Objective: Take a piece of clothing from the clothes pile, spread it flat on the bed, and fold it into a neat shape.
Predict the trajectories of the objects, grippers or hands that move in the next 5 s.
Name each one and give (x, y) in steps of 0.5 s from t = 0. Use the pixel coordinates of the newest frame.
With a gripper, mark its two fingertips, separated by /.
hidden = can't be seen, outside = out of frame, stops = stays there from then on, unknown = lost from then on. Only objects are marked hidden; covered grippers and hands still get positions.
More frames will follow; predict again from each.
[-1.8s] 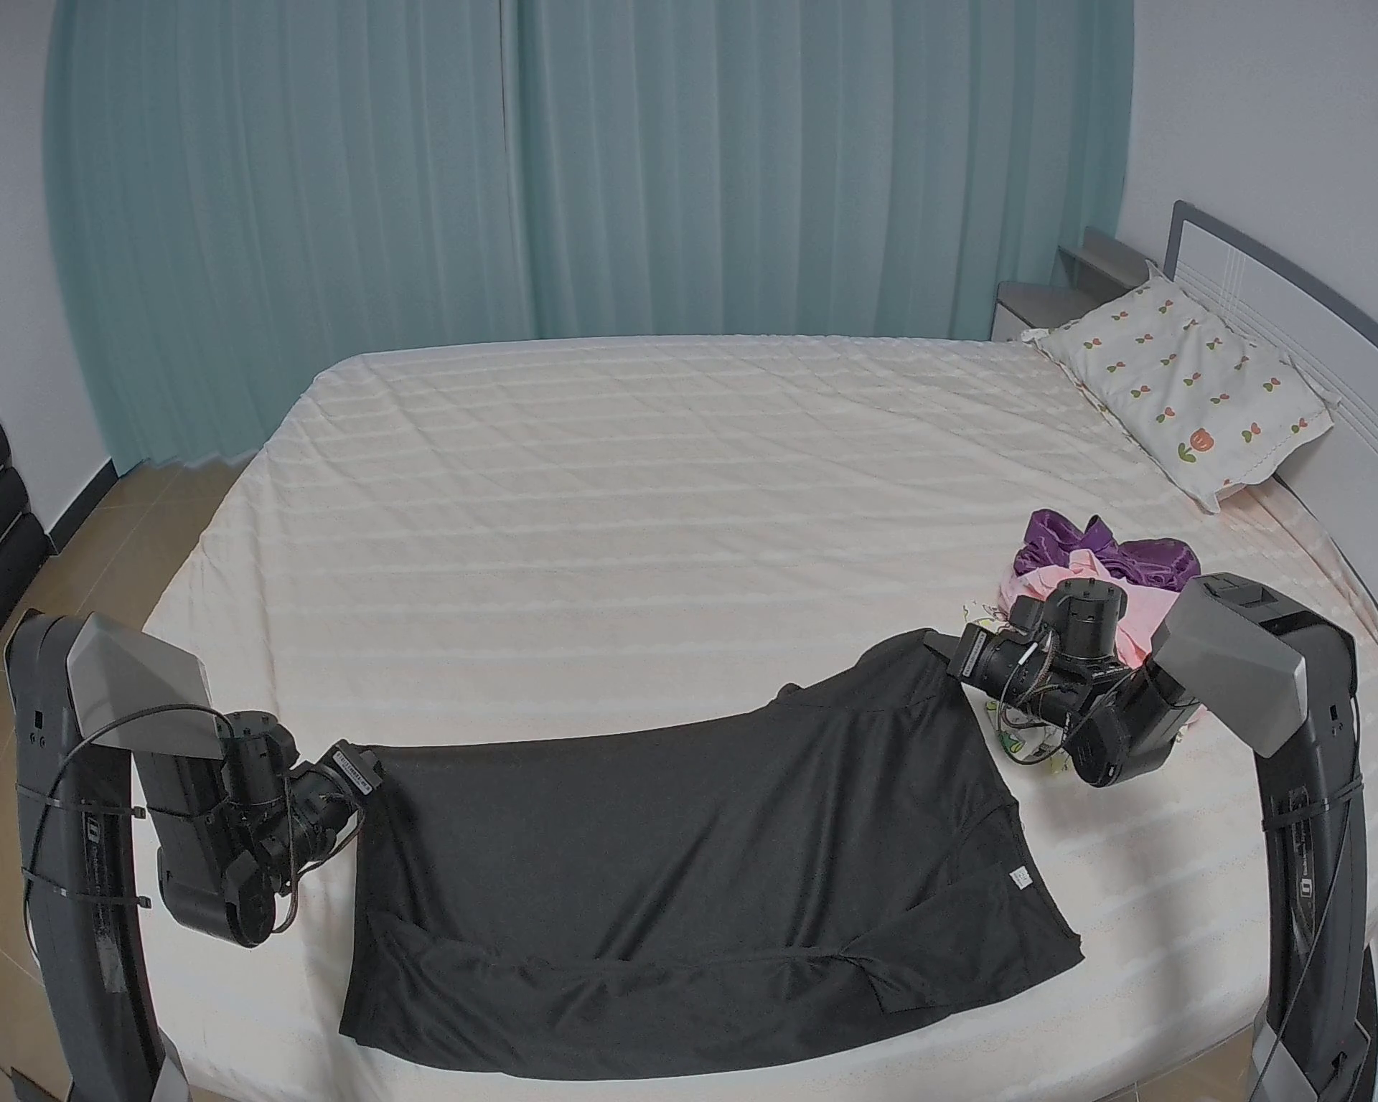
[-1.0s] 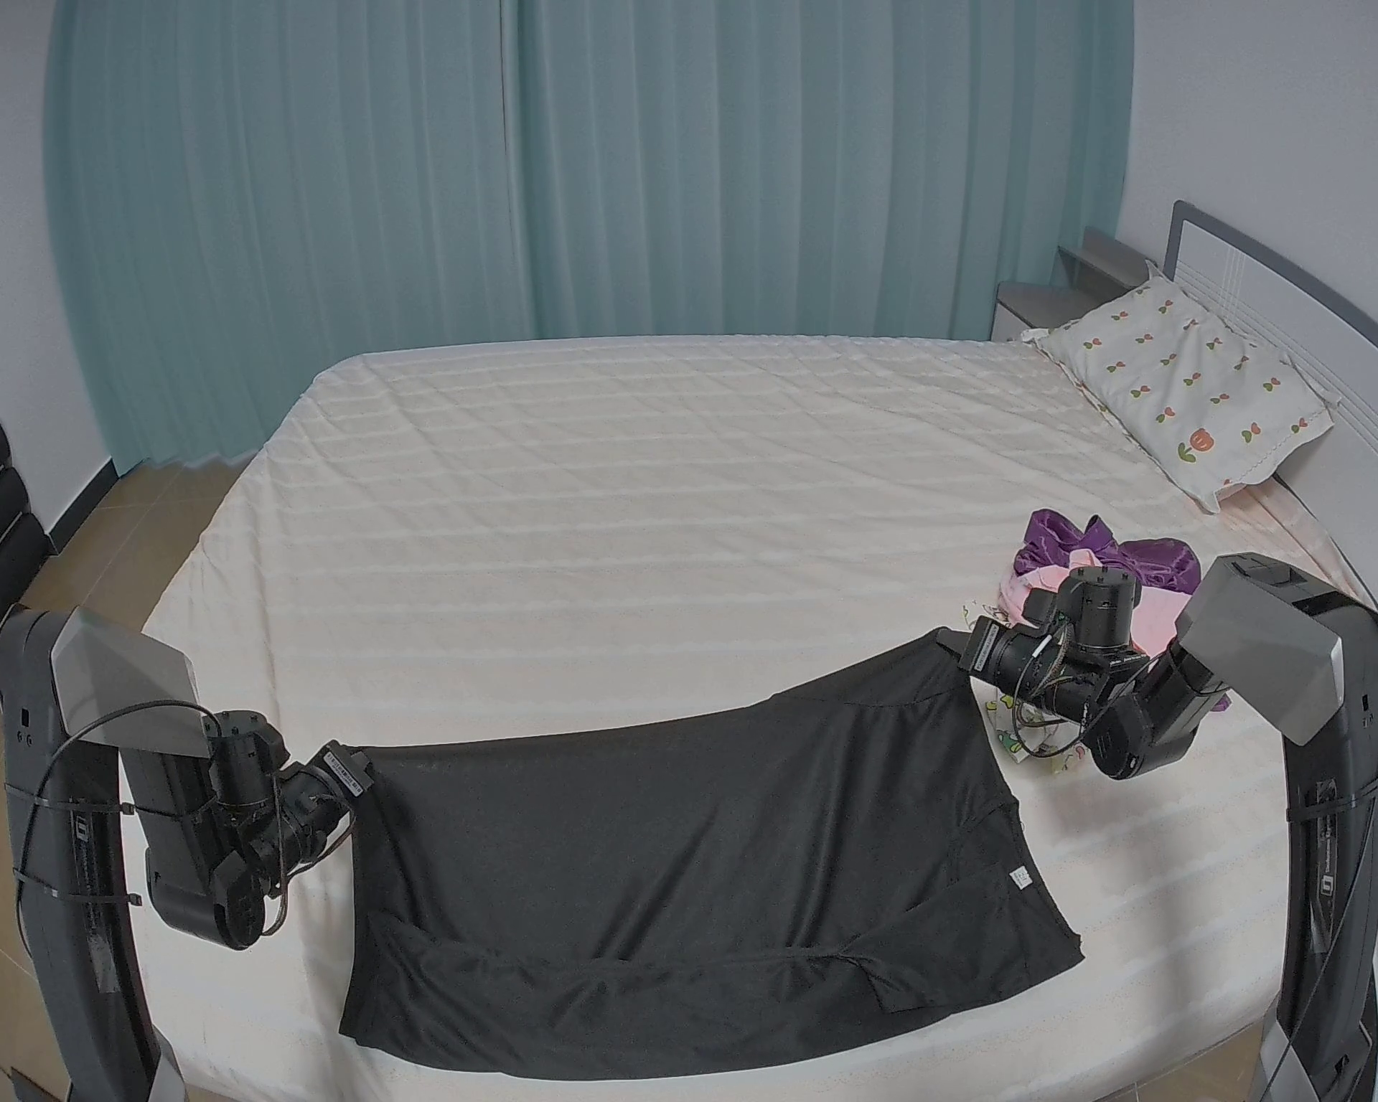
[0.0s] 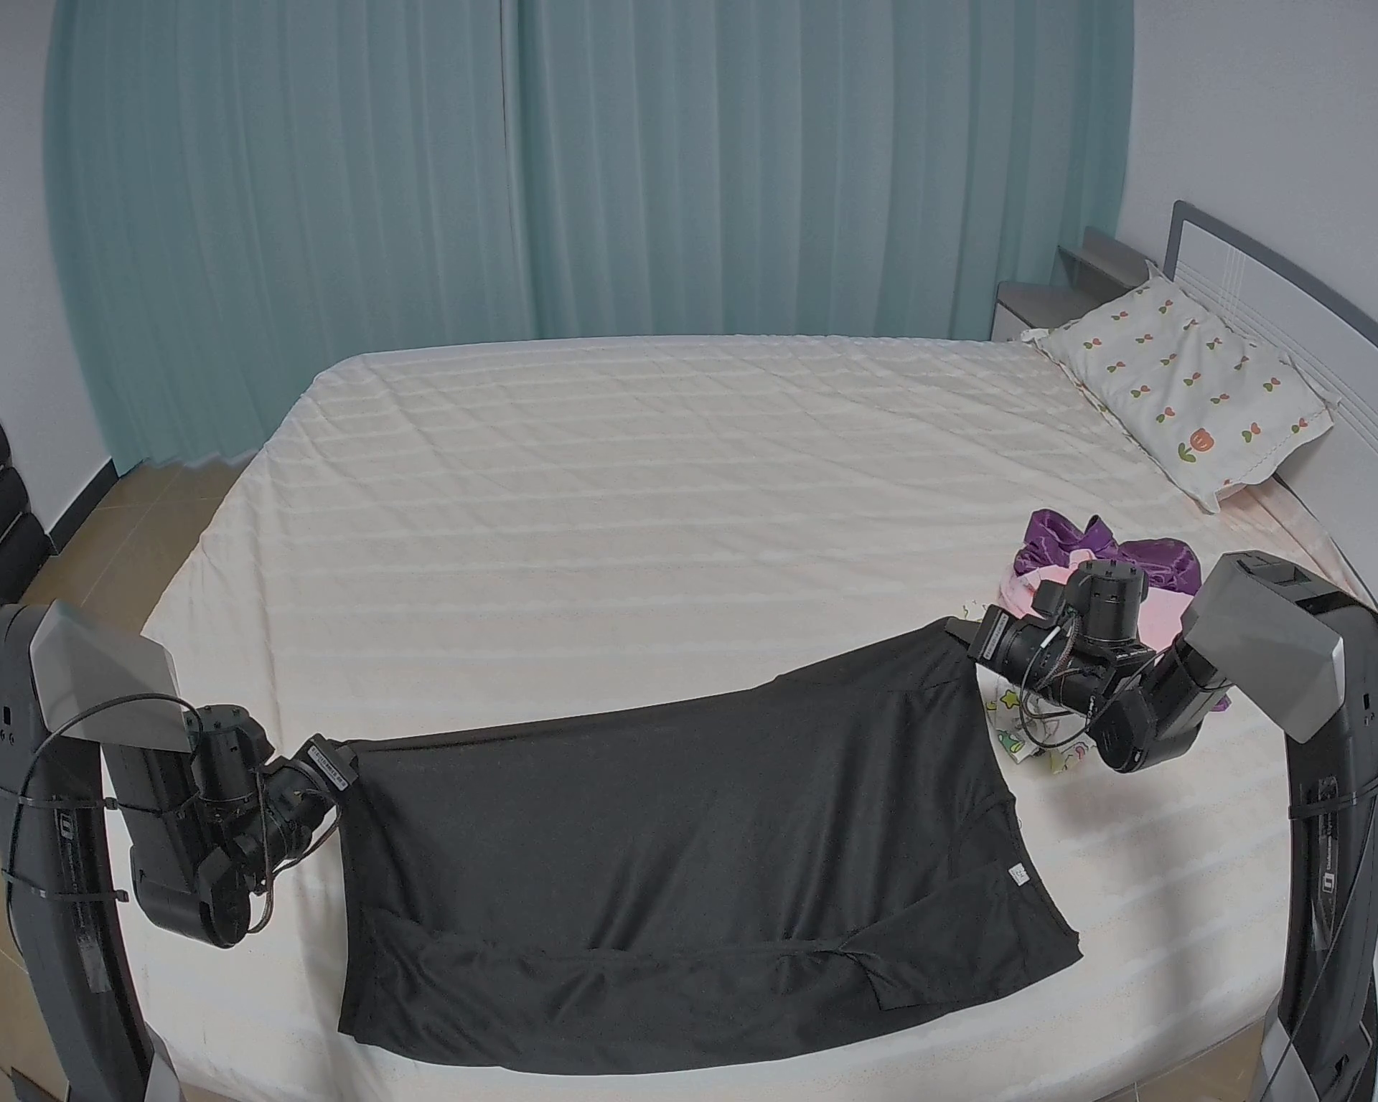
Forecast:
black garment: (719, 874) (722, 903) (725, 933) stops
robot's left gripper: (342, 755)/(345, 752) (339, 775)/(343, 772) (345, 867)/(349, 864) (366, 939)/(385, 932) (344, 942)/(402, 894) (318, 880)/(349, 808) (315, 881)/(345, 809) (315, 882)/(346, 810) (315, 882)/(346, 810) (309, 857)/(346, 789) (342, 876)/(401, 820)
robot's right gripper: (958, 622)/(961, 623) (989, 683)/(992, 684) (997, 791)/(1000, 792) (988, 835)/(1001, 838) (970, 795)/(1024, 819) (902, 781)/(969, 805) (931, 810)/(959, 818) (975, 830)/(978, 831) (947, 835)/(1012, 847) (954, 791)/(1017, 824) (951, 799)/(1009, 838)

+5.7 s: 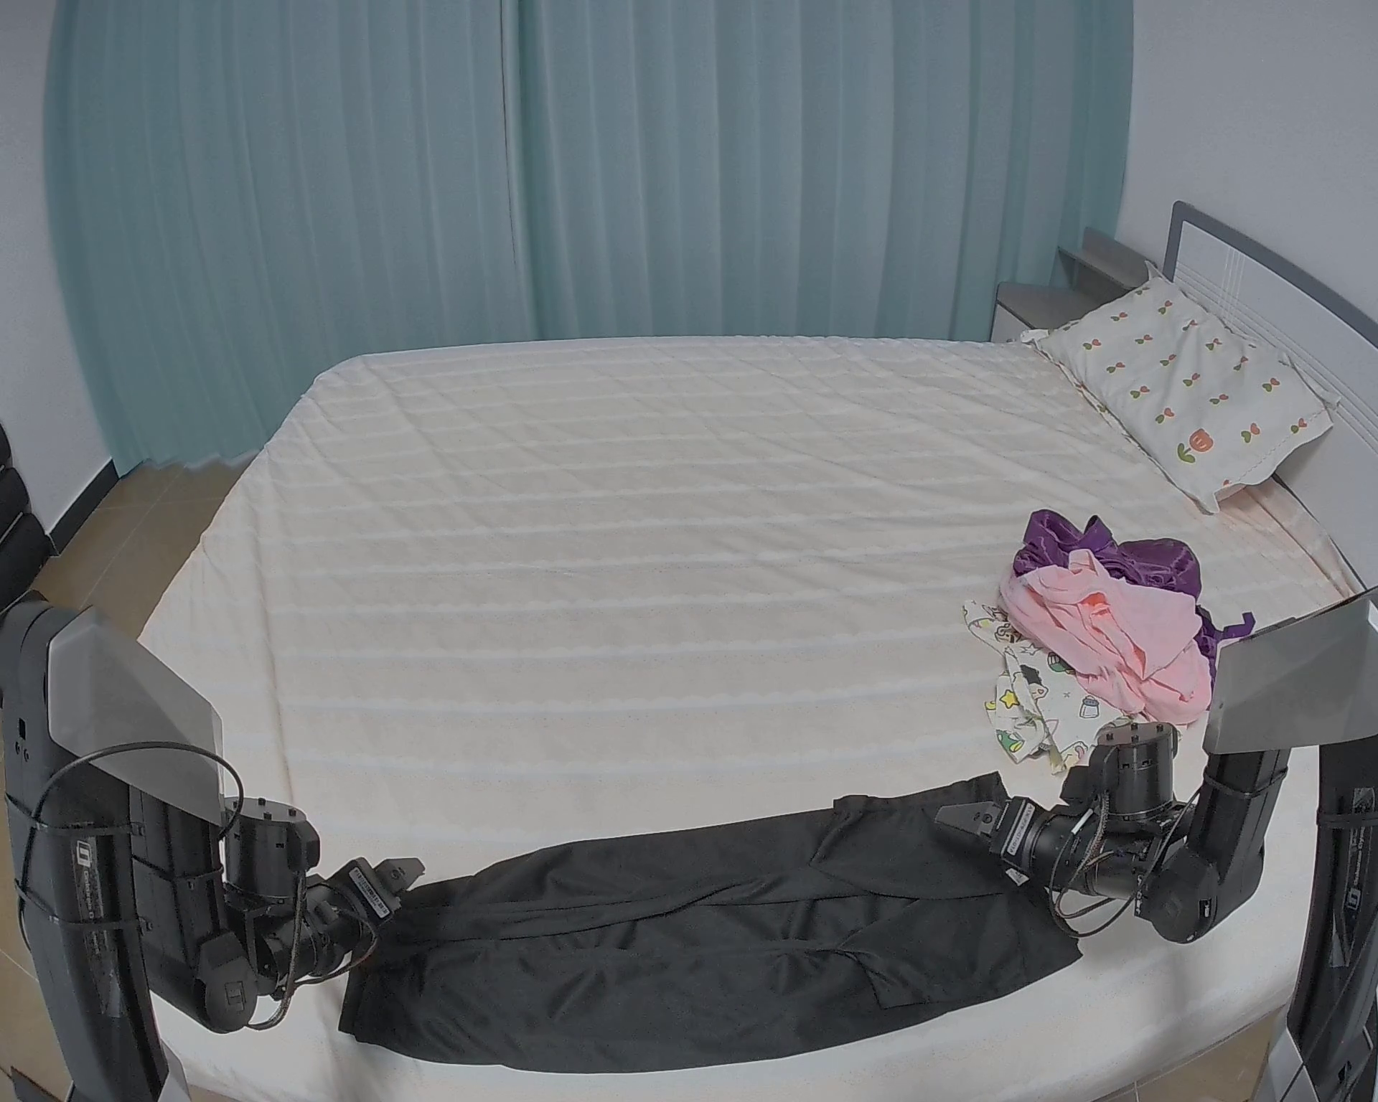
robot's left gripper: (350, 914)/(415, 865) (366, 930)/(393, 915) (362, 945)/(367, 943) (382, 970)/(389, 968) (334, 954)/(418, 924) (315, 928)/(396, 897) (351, 913)/(412, 885) (367, 870)/(371, 867) (340, 857)/(344, 853) (328, 901)/(386, 841) (325, 942)/(395, 881)

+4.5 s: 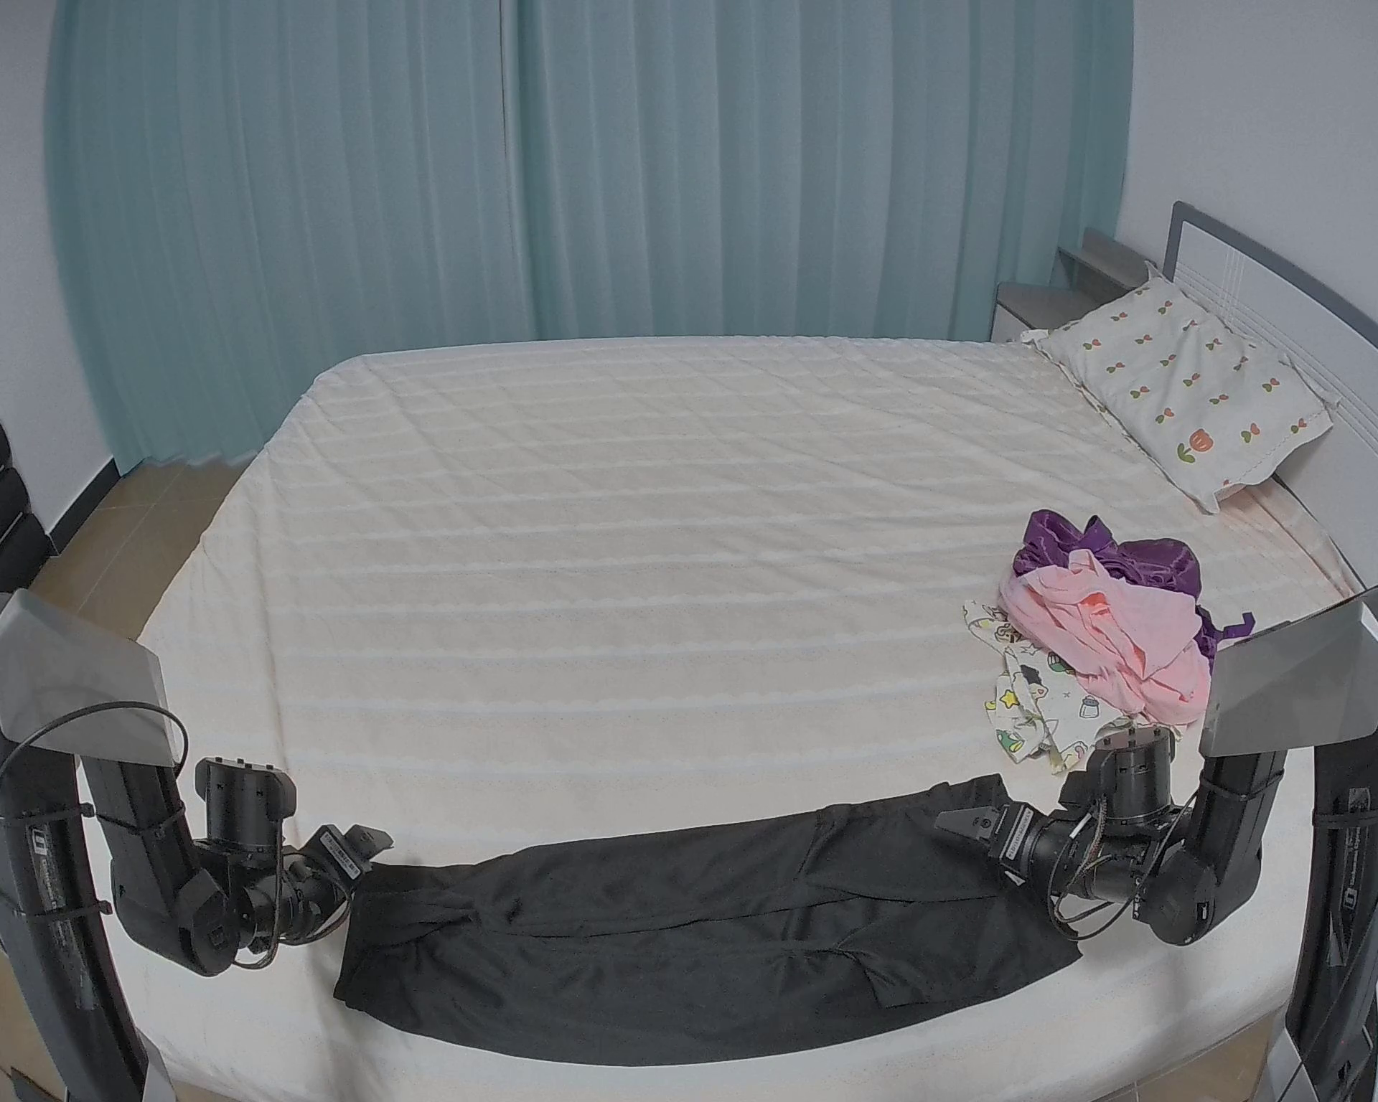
black garment: (715, 936) (715, 936) (715, 936) (715, 936) (708, 932) (696, 924) (693, 922) (693, 923) (693, 923) (693, 923) (695, 908)
robot's left gripper: (328, 901)/(386, 841) (325, 942)/(395, 881) (380, 933)/(441, 852) (403, 911)/(429, 878) (396, 872)/(400, 868) (373, 786)/(376, 781) stops
robot's right gripper: (942, 818)/(1002, 854) (941, 814)/(1001, 850) (941, 819)/(1000, 855) (943, 811)/(1002, 847) (940, 811)/(999, 848) (916, 806)/(974, 857) (904, 833)/(968, 884) (906, 859)/(977, 905) (910, 874)/(985, 912) (936, 898)/(946, 902) (958, 836)/(962, 839)

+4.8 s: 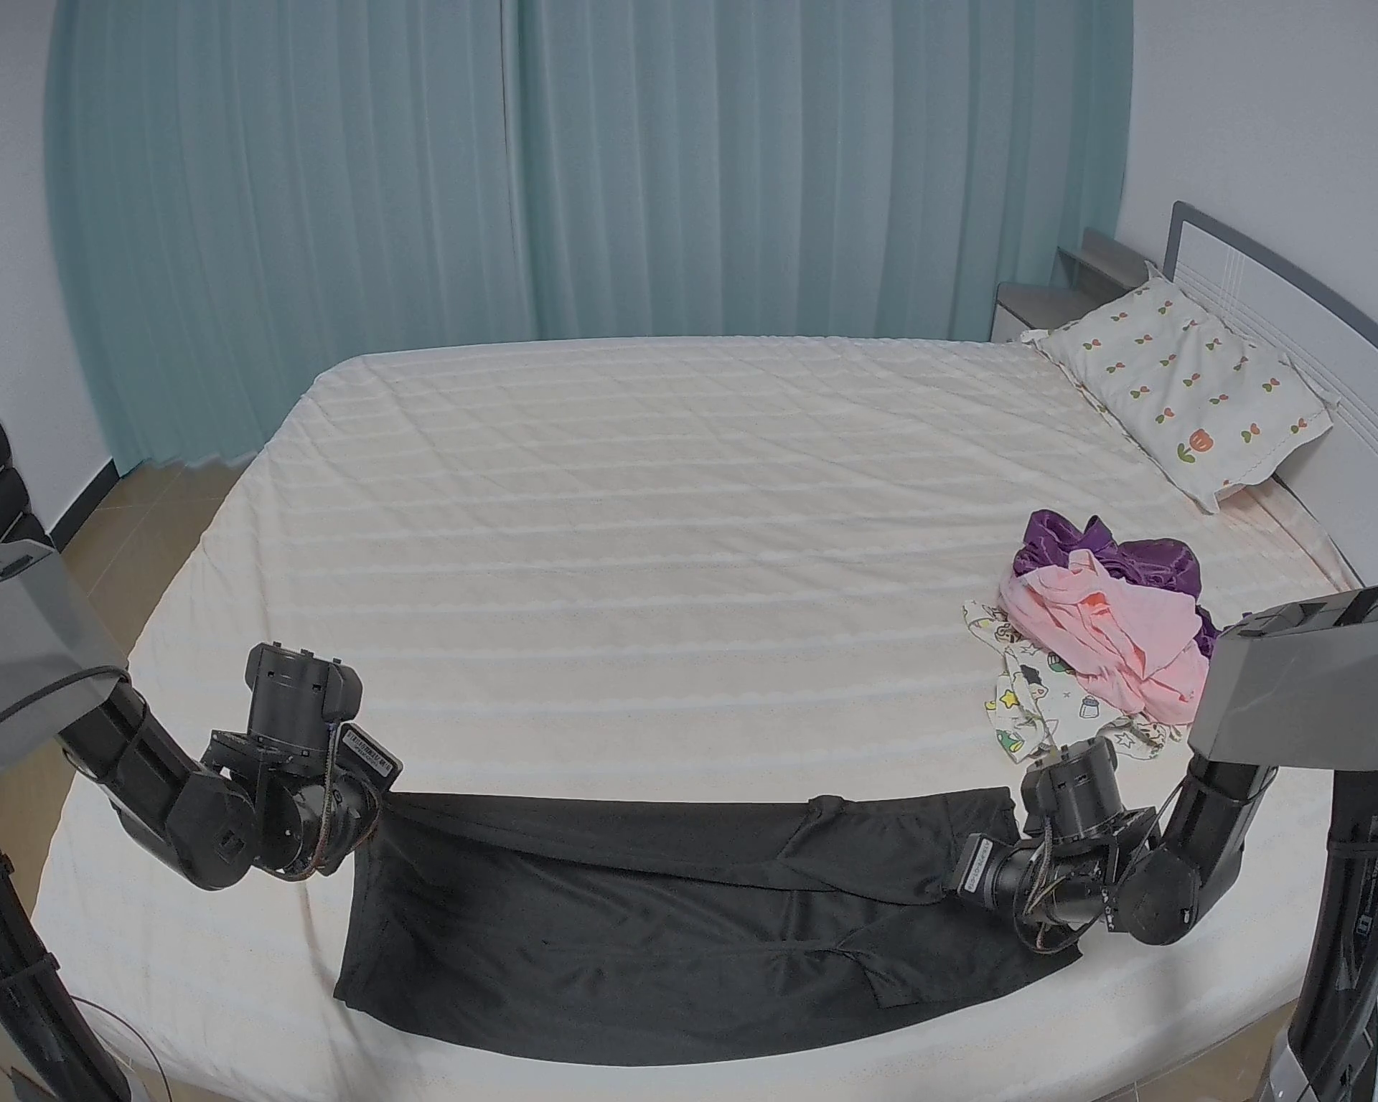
black garment: (693, 921) (698, 889) (700, 892) (707, 923) stops
robot's left gripper: (371, 792)/(375, 787) (363, 750)/(367, 746) (359, 723)/(363, 718) (370, 826)/(375, 823) (388, 900)/(393, 898) (387, 925)/(402, 921) (329, 910)/(418, 874) (328, 852)/(405, 799) (342, 843)/(413, 794) (372, 824)/(376, 820) (358, 823)/(361, 819)
robot's right gripper: (949, 881)/(953, 883) (963, 730)/(966, 733) (980, 680)/(983, 683) (993, 791)/(997, 794) (985, 856)/(989, 857) (981, 879)/(988, 881) (957, 839)/(1033, 865) (963, 816)/(1036, 847) (957, 822)/(1029, 852) (960, 777)/(1028, 813) (942, 759)/(1006, 795)

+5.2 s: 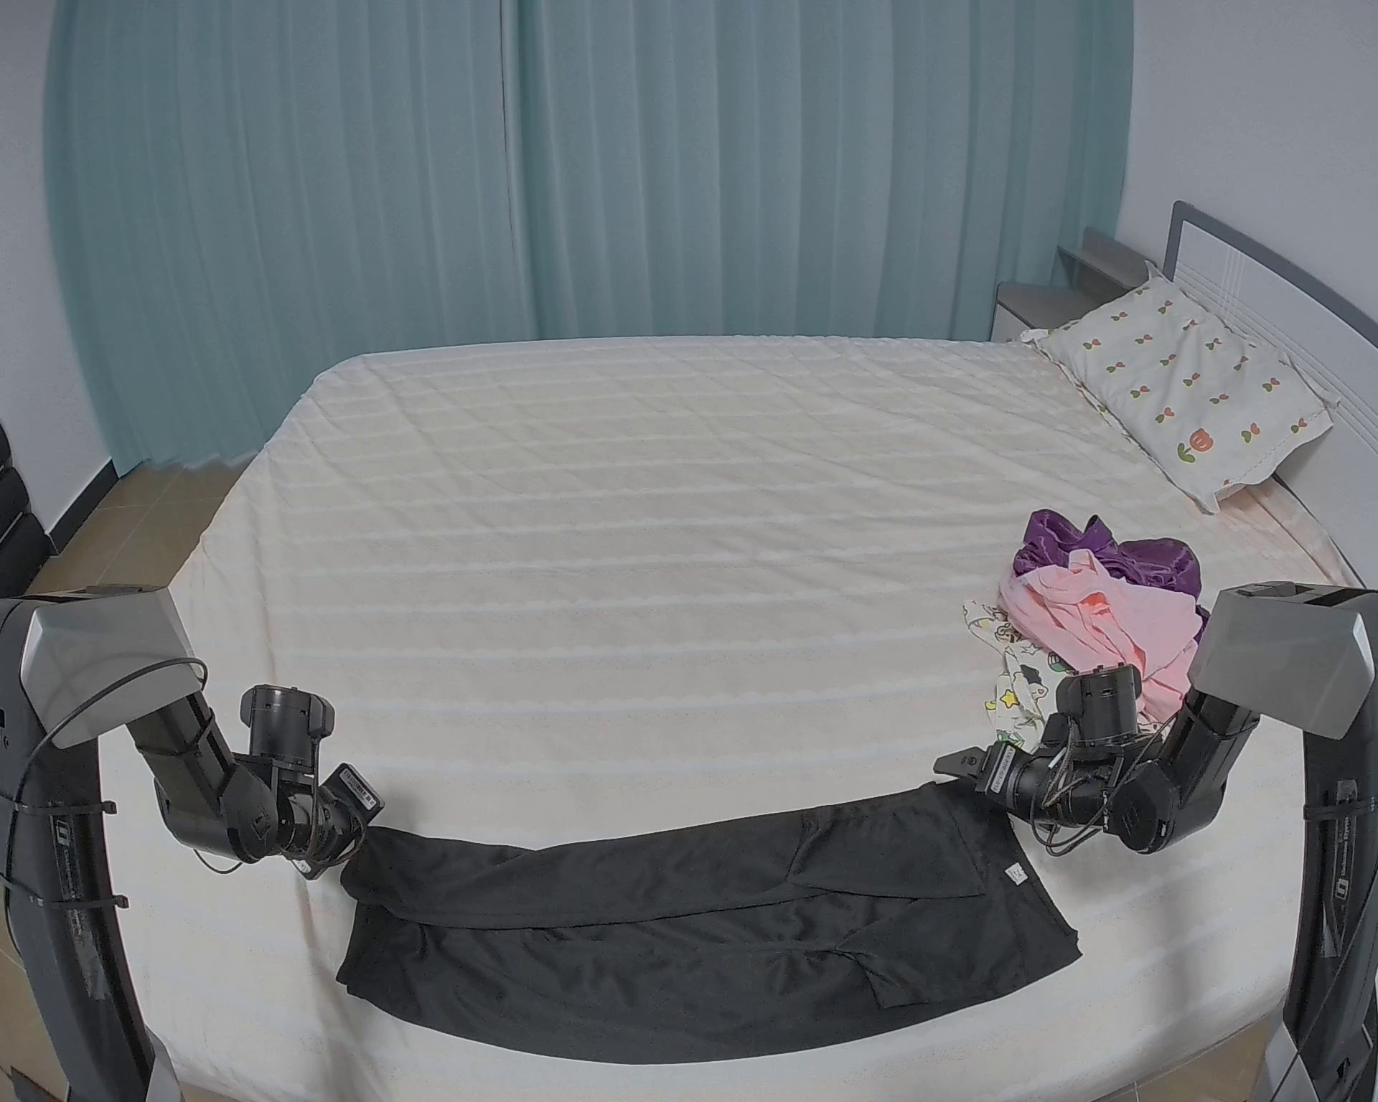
black garment: (706, 930) (706, 928) (710, 917) (712, 910) (713, 906) (713, 906) (715, 846) (713, 833) stops
robot's left gripper: (358, 825)/(361, 821) (358, 825)/(361, 822) (353, 826)/(357, 822) (354, 828)/(358, 824) (327, 853)/(386, 794) (334, 874)/(401, 818) (337, 901)/(409, 859) (357, 910)/(433, 877) (381, 909)/(386, 907) stops
robot's right gripper: (940, 763)/(1002, 799) (970, 773)/(976, 777) (982, 744)/(985, 746) (982, 734)/(985, 736) (964, 710)/(1015, 750) (975, 733)/(1026, 780) (969, 750)/(1021, 797) (960, 761)/(1015, 803) (958, 807)/(1020, 834) (973, 813)/(1037, 834) (990, 822)/(1042, 835)

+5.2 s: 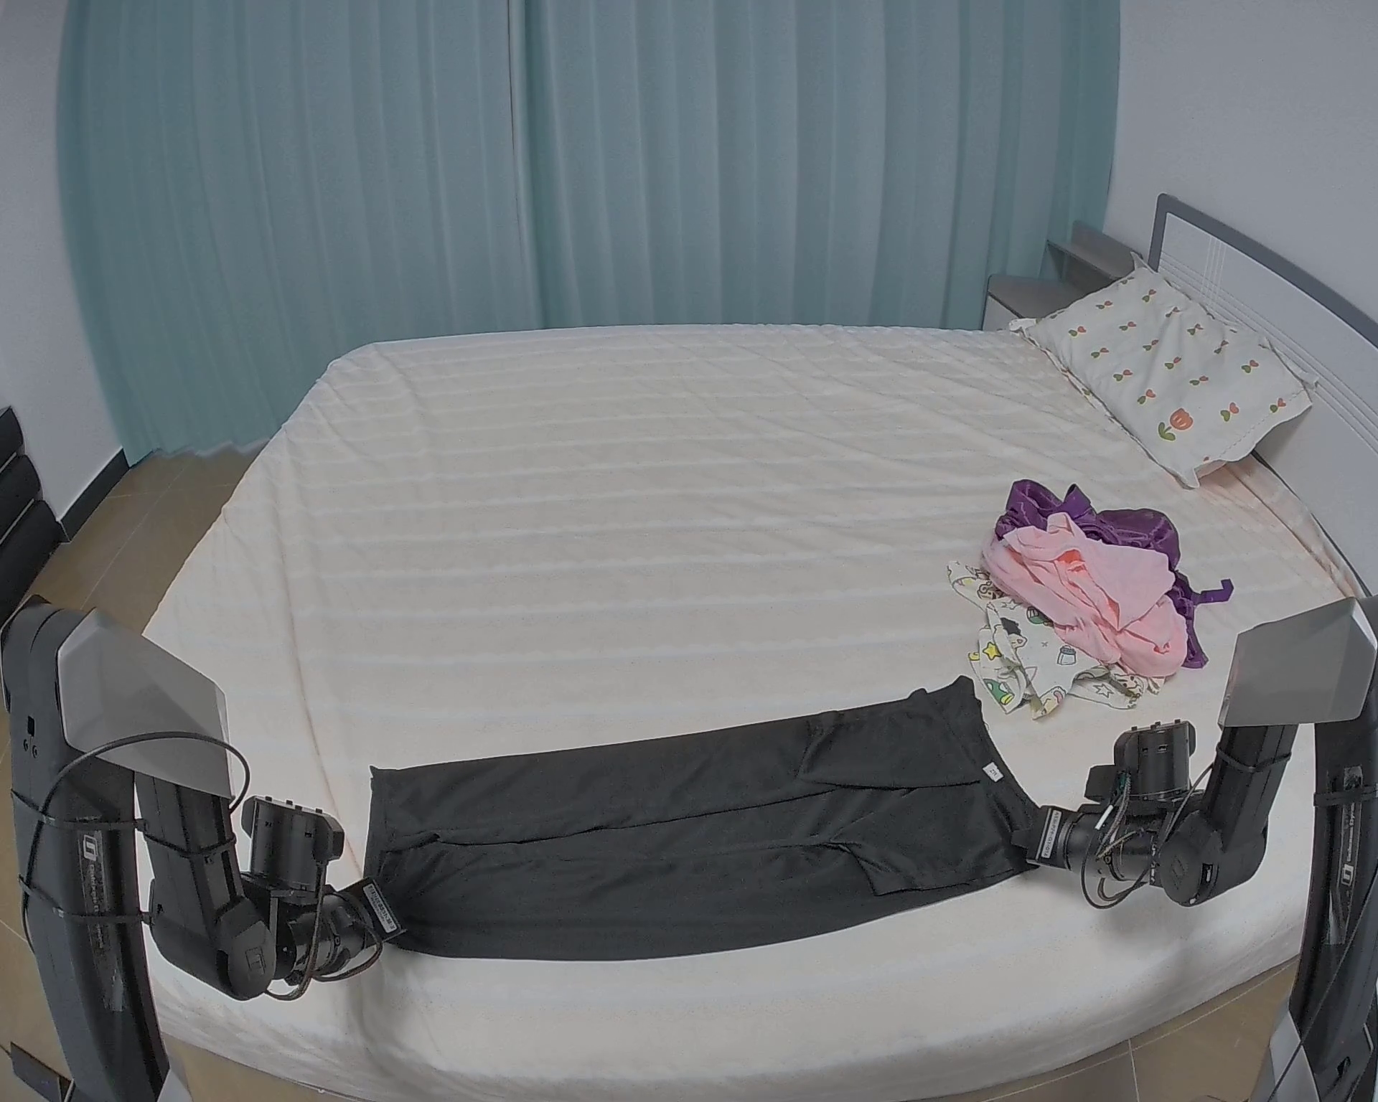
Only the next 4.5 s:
robot's left gripper: (377, 922)/(382, 919) (369, 942)/(376, 940) (320, 946)/(397, 912) (309, 870)/(380, 825) (337, 826)/(417, 796) (362, 856)/(443, 844) (376, 852)/(454, 840) (381, 840)/(463, 829) (386, 845)/(467, 833) (416, 846)/(429, 844)
robot's right gripper: (1015, 834)/(1023, 836) (1024, 834)/(1028, 835) (1000, 814)/(1063, 834) (1012, 784)/(1071, 810) (1004, 791)/(1064, 816) (998, 797)/(1058, 821) stops

